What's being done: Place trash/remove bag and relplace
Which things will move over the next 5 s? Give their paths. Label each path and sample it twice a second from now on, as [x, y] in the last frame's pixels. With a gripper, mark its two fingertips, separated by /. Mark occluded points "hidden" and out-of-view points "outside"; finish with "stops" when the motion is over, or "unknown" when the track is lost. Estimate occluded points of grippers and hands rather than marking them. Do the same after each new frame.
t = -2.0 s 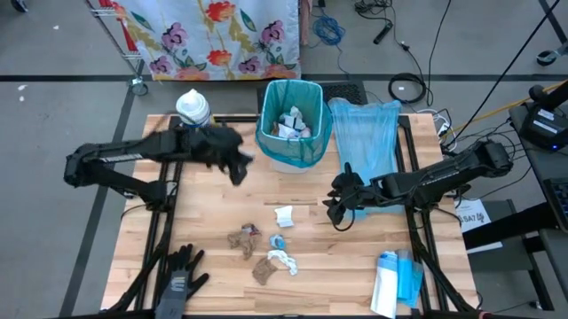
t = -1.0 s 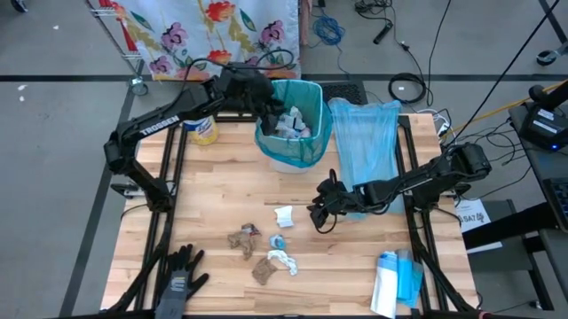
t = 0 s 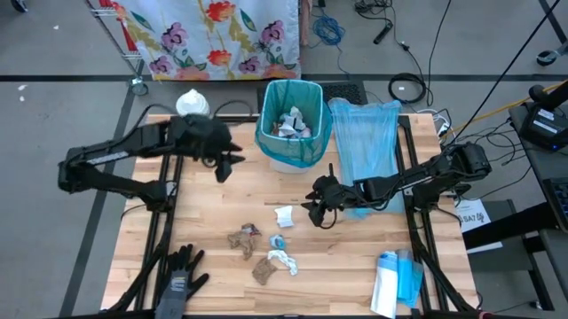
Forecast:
white paper slip: [284, 216] [284, 216] [284, 216] [284, 215] [289, 210] [300, 199] [298, 169] [296, 139] [296, 122] stops
robot's left gripper: [242, 149]/[244, 157] [231, 180]/[234, 186] [231, 189]/[234, 194] stops
robot's right gripper: [302, 204]/[306, 198] [297, 212]/[299, 204] [292, 223]/[292, 214] [285, 226]/[285, 219] [292, 215]/[292, 215] [302, 199]/[302, 199] [303, 129]/[303, 129] [300, 106]/[302, 104] [312, 104]/[317, 98] [331, 163]/[334, 156] [313, 206]/[315, 201]

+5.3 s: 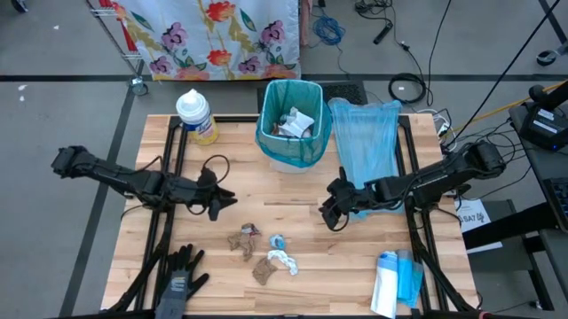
crumpled brown napkin: [242, 242] [242, 242] [242, 243] [242, 244] [243, 246] [243, 249] [243, 250] [243, 251] [245, 250] [247, 245] [249, 201]
robot's left gripper: [236, 195]/[238, 201] [240, 206]/[243, 212] [240, 221]/[240, 230] [243, 231]/[243, 240] [243, 238]/[243, 241] [237, 234]/[237, 234] [241, 232]/[241, 234] [243, 232]/[243, 244] [239, 242]/[240, 253] [238, 248]/[238, 249] [241, 210]/[241, 210]
robot's right gripper: [319, 209]/[323, 205] [314, 209]/[317, 204] [315, 209]/[318, 205] [319, 209]/[322, 205] [321, 215]/[324, 210] [323, 214]/[326, 210] [323, 214]/[327, 210] [324, 215]/[327, 211] [325, 217]/[328, 212] [328, 219]/[331, 214] [334, 230]/[337, 225]

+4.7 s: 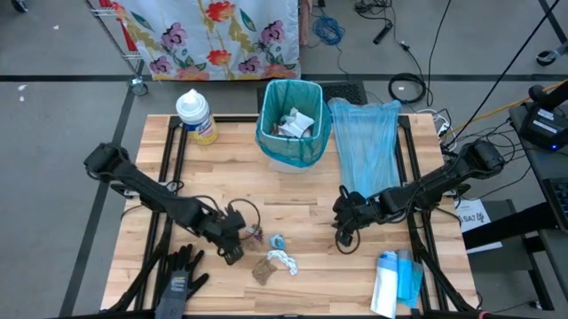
crumpled brown napkin: [248, 242] [250, 175] [279, 105] [296, 117] stops
robot's left gripper: [240, 243]/[240, 243] [247, 172]/[247, 172] [270, 105]/[270, 105] [290, 91]/[294, 95] [280, 97]/[288, 103] [255, 147]/[262, 157] [250, 200]/[259, 206] [255, 224]/[265, 229] [258, 231]/[264, 234] [259, 231]/[260, 231] [250, 196]/[250, 196]

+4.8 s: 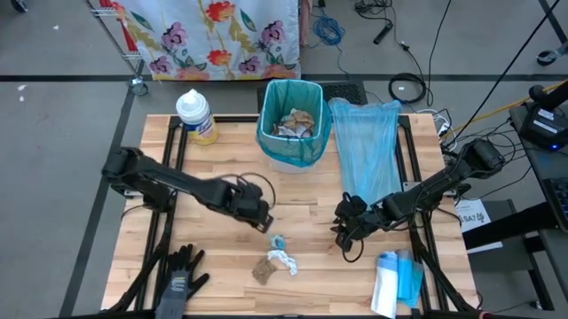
small red and silver wrapper: hidden [248, 166] [269, 97] [284, 109] [292, 121] [289, 129] stops
robot's left gripper: [256, 214]/[256, 214] [245, 160]/[245, 160] [271, 105]/[271, 105] [293, 93]/[296, 95] [282, 108]/[288, 113] [270, 137]/[276, 145] [259, 181]/[263, 188] [248, 220]/[252, 227] [248, 239]/[252, 245] [251, 239]/[255, 245] [267, 228]/[270, 235]
robot's right gripper: [331, 228]/[333, 223] [330, 227]/[333, 221] [330, 225]/[333, 220] [330, 225]/[333, 220] [330, 225]/[333, 220] [329, 225]/[333, 220] [326, 226]/[329, 221] [325, 227]/[328, 222] [321, 228]/[323, 223] [307, 241]/[308, 235] [310, 241]/[312, 235]

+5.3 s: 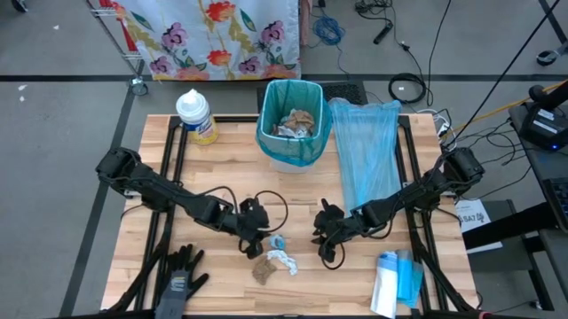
crumpled blue wrapper: [277, 242] [280, 241] [283, 240] [287, 238] [284, 240] [281, 242] hidden hidden hidden hidden [277, 122]
robot's left gripper: [269, 227]/[271, 234] [276, 235]/[277, 242] [281, 243]/[282, 247] [285, 238]/[285, 238] [287, 206]/[287, 206] [287, 209]/[288, 215] [278, 229]/[283, 238] [279, 238]/[286, 245] [272, 230]/[273, 231] [270, 182]/[270, 183] [275, 116]/[275, 116]
robot's right gripper: [312, 241]/[314, 235] [313, 243]/[315, 237] [318, 250]/[320, 245] [320, 250]/[322, 245] [322, 244]/[325, 239] [322, 244]/[325, 239] [322, 245]/[324, 239] [322, 245]/[324, 239] [322, 246]/[324, 240] [322, 244]/[324, 238] [320, 238]/[323, 232]

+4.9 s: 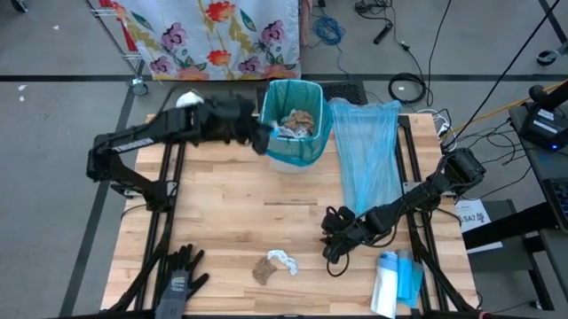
crumpled blue wrapper: [272, 129] [294, 95] hidden hidden [280, 121] [280, 121] [280, 121] [280, 121] [280, 121] [280, 121] hidden
twisted white tissue: [284, 260] [284, 260] [284, 260] [284, 260] [284, 260] [284, 260] [284, 258] [287, 239] [292, 195] [292, 144] [287, 105]
robot's left gripper: [272, 127]/[272, 127] [290, 92]/[292, 93] [291, 94]/[298, 100] [276, 135]/[281, 144] [258, 200]/[263, 210] [265, 238]/[265, 249] [280, 250]/[279, 260] [277, 255]/[277, 255] [284, 218]/[284, 218] [279, 125]/[279, 125] [278, 95]/[281, 98]

